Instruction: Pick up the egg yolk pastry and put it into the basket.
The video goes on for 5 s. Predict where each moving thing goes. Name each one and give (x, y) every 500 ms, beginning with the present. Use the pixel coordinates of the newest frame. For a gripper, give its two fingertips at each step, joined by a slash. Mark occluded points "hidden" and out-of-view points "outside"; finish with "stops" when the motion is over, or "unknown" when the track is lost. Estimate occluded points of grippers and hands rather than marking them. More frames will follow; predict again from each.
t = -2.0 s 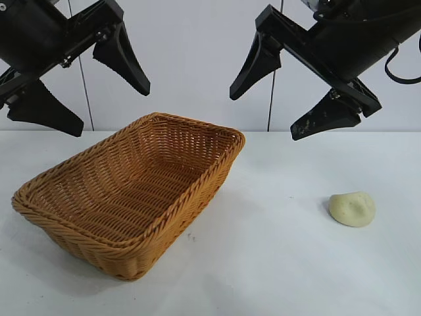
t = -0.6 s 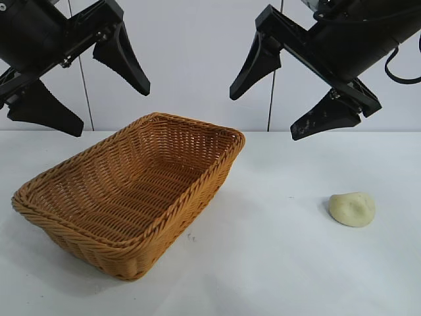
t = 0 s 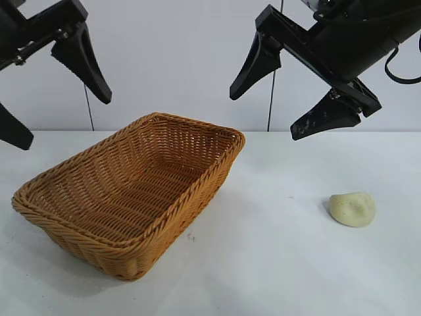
woven wicker basket: (130, 194) (130, 194) (130, 194) (130, 194) (130, 194) (130, 194) (137, 191) (158, 185) (169, 181) (173, 202) (174, 203)
left gripper: (29, 147)/(108, 102) (1, 186)/(71, 142) (0, 212)/(65, 167) (15, 242)/(80, 186) (31, 263)/(87, 204) (50, 253)/(68, 221) (51, 235)/(59, 211) (51, 186)/(70, 186) (60, 159)/(83, 168) (67, 180)/(93, 190) (62, 184)/(102, 188)

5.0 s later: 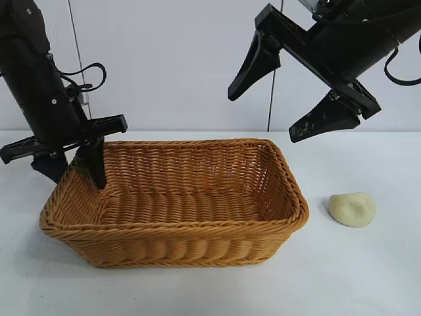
left gripper: (62, 184)/(102, 188) (50, 163)/(115, 148) (21, 118)/(91, 113) (0, 115)/(42, 111) outside outside outside outside outside outside outside
right gripper: (230, 99)/(291, 139) (230, 99)/(291, 139) (230, 99)/(291, 139) (230, 99)/(291, 139) (230, 99)/(291, 139) (230, 99)/(291, 139) (230, 98)/(291, 139) (230, 97)/(291, 138) (230, 95)/(290, 136) (277, 79)/(345, 95) (333, 93)/(405, 100)

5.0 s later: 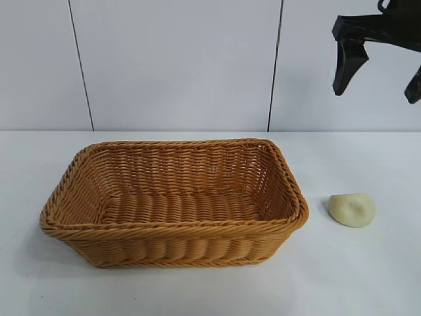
pale yellow egg yolk pastry: (352, 209) (352, 209) (352, 209) (351, 194) (346, 127) (274, 89) (186, 112) (176, 187) (175, 201) stops
right gripper: (337, 94)/(410, 101) (330, 149)/(398, 161) (321, 201)/(379, 210) (336, 193)/(368, 189) (333, 128)/(362, 121) (261, 92)/(290, 81) (173, 116)/(202, 105) (160, 190)/(193, 179) (145, 188)/(206, 183) (162, 141)/(224, 137) (246, 124)/(304, 122)

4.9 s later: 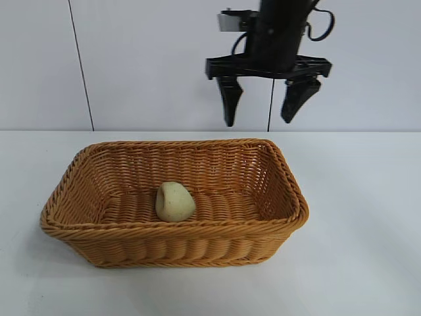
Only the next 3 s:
right gripper: (230, 126)/(287, 122) (332, 116)/(393, 120) (362, 107)/(420, 112) outside outside outside outside

